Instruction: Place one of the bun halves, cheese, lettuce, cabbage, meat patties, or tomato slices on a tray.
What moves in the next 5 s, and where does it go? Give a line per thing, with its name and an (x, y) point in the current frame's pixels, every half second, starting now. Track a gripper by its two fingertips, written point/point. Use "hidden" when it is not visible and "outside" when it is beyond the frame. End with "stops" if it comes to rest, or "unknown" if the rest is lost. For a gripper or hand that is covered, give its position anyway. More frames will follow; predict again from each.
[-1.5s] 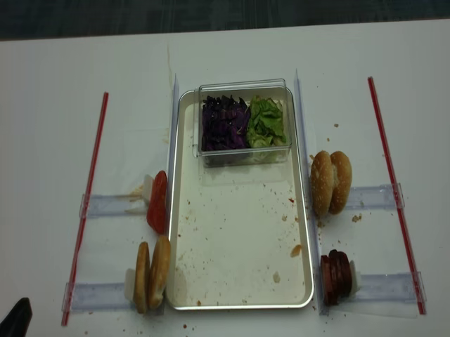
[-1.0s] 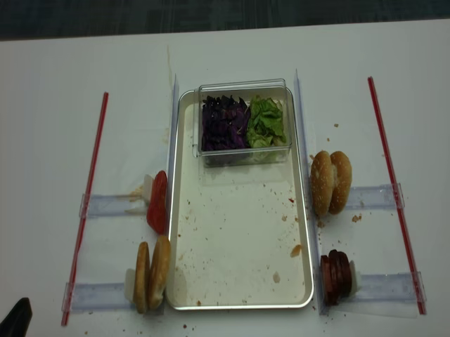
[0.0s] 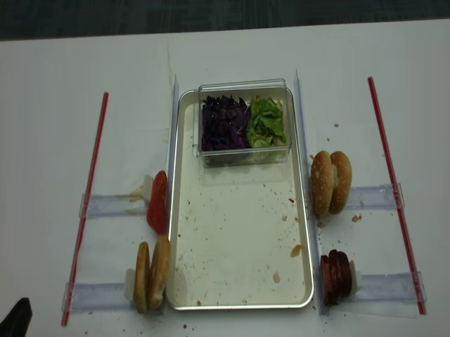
black robot gripper: (27, 299)/(23, 298) (34, 296)/(25, 294) (40, 292)/(26, 291) (57, 286)/(44, 285) (62, 286)/(50, 285) (69, 285)/(59, 284) (73, 275)/(64, 274) (78, 271)/(70, 270) (99, 274)/(89, 273) (129, 268)/(117, 269) (145, 271)/(131, 270)

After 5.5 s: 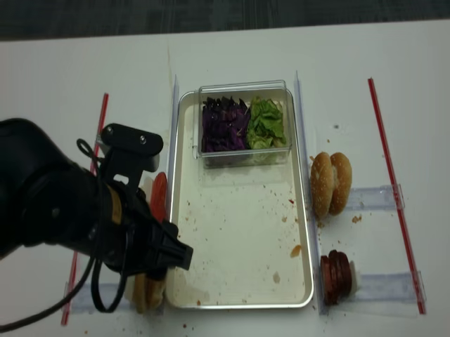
plain bun half: (142, 277) (142, 277) (142, 277) (140, 276) (138, 276) (136, 275) (136, 273) (136, 272) (134, 286) stops
black robot gripper: (163, 275)/(146, 272) (174, 280)/(145, 273) (179, 277)/(143, 268) (173, 278)/(140, 268) (167, 278)/(138, 268) (162, 278)/(136, 268) (162, 275)/(137, 266) (162, 273)/(138, 265) (162, 287)/(140, 278) (159, 287)/(145, 282) (159, 282)/(146, 278)

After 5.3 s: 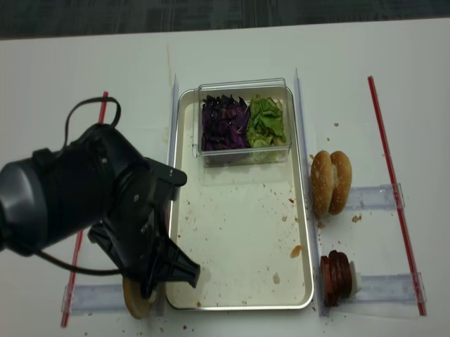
plain bun half: (153, 267) (165, 250) (177, 233) (189, 217) (203, 202) (230, 201) (243, 207) (243, 213) (244, 218) (251, 228) (256, 235)
black robot gripper: (159, 279)/(146, 276) (169, 265)/(157, 262) (180, 250)/(167, 248) (190, 236)/(178, 234) (205, 220)/(192, 218) (230, 220)/(217, 218) (241, 228)/(229, 225) (242, 232)/(230, 229) (243, 237)/(231, 233) (242, 238)/(219, 234) (244, 233)/(211, 229)

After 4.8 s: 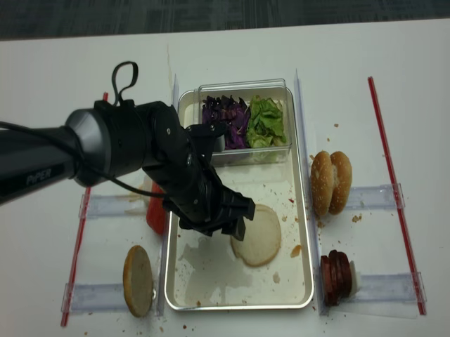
black robot gripper: (241, 239)/(210, 234) (247, 222)/(216, 219) (244, 203)/(225, 204) (213, 212)/(201, 213) (185, 215)/(174, 214) (140, 202)/(116, 203) (95, 187)/(57, 191) (82, 223)/(54, 229) (70, 266)/(55, 272) (48, 272)/(33, 271) (48, 292)/(19, 290)

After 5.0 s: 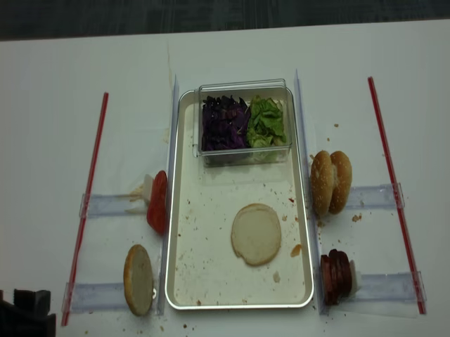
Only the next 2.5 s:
black robot gripper: (48, 293)/(18, 291) (34, 294)/(16, 297) (22, 299)/(18, 299) (20, 301)/(16, 301) (23, 301)/(18, 300) (25, 300)/(20, 299)

